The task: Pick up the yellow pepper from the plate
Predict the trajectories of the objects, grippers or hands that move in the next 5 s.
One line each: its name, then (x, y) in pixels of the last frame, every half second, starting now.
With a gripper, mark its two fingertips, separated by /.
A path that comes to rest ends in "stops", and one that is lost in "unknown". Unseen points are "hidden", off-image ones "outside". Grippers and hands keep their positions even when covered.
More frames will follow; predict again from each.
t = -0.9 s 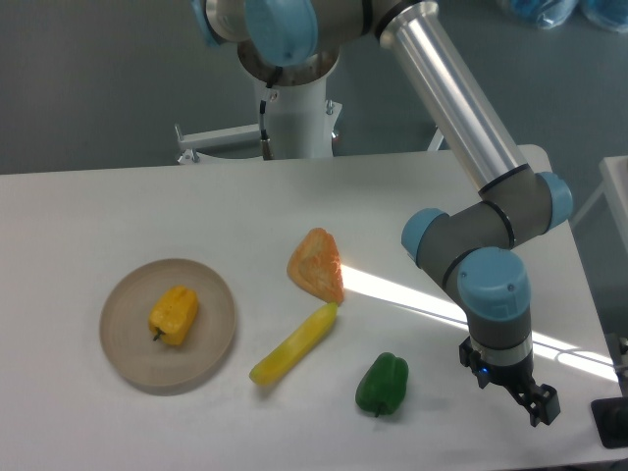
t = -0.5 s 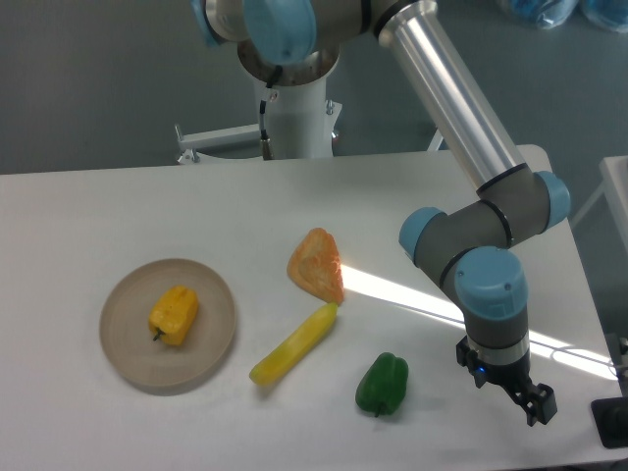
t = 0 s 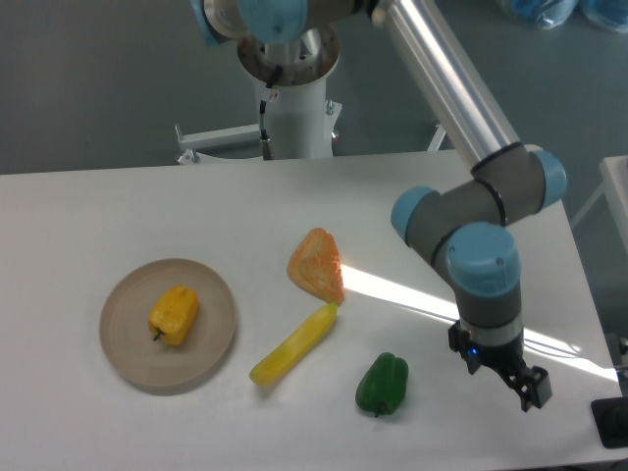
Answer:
yellow pepper: (174, 315) (174, 315) (174, 315) (174, 315) (174, 315) (174, 315) (174, 315) (174, 315) (173, 315) (180, 313) (198, 309)
gripper: (530, 409)/(478, 372) (497, 350)/(442, 321) (409, 301)/(351, 282) (308, 287)/(252, 271) (248, 293)/(198, 275) (224, 304)/(175, 285) (210, 305)/(163, 284) (203, 310)/(158, 288) (198, 313)/(154, 291) (190, 313)/(162, 299) (187, 312)/(164, 300)

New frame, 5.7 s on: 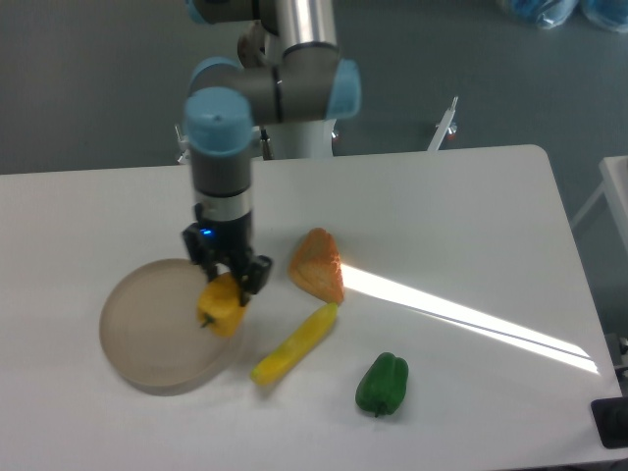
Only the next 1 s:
yellow pepper: (222, 304) (303, 285) (352, 275)
gripper: (237, 302)/(214, 290) (326, 280)/(302, 267) (376, 273)/(351, 261)

